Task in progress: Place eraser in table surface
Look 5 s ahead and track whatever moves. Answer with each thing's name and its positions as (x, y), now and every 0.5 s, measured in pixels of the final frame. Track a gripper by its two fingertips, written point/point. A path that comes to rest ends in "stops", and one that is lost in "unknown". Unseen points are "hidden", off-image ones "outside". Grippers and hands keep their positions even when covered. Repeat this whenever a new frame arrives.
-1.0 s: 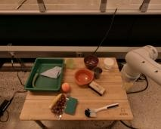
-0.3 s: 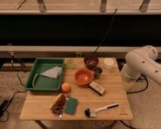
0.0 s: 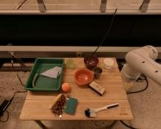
robot's right gripper: (123, 91)/(119, 77) (123, 91)/(119, 77) (123, 91)/(119, 77) (123, 91)/(119, 77) (121, 90)/(119, 75) (112, 84)/(113, 71) (104, 85)/(107, 74) (98, 88)/(102, 77) (96, 91)/(101, 80) (95, 93)/(100, 83) (96, 92)/(101, 83)

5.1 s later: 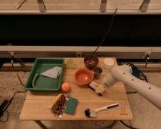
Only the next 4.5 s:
white and black eraser: (97, 88) (97, 88) (97, 88) (99, 88) (108, 87) (114, 83) (115, 81) (113, 81) (111, 81) (111, 82)
robot's right gripper: (95, 93)/(100, 83) (95, 92)/(100, 83) (95, 92)/(99, 84) (97, 89)/(98, 87) (106, 87)/(107, 87) (115, 83)/(115, 82) (115, 80)/(116, 79) (113, 80)/(113, 79) (110, 82)/(112, 79) (109, 85)/(114, 77)

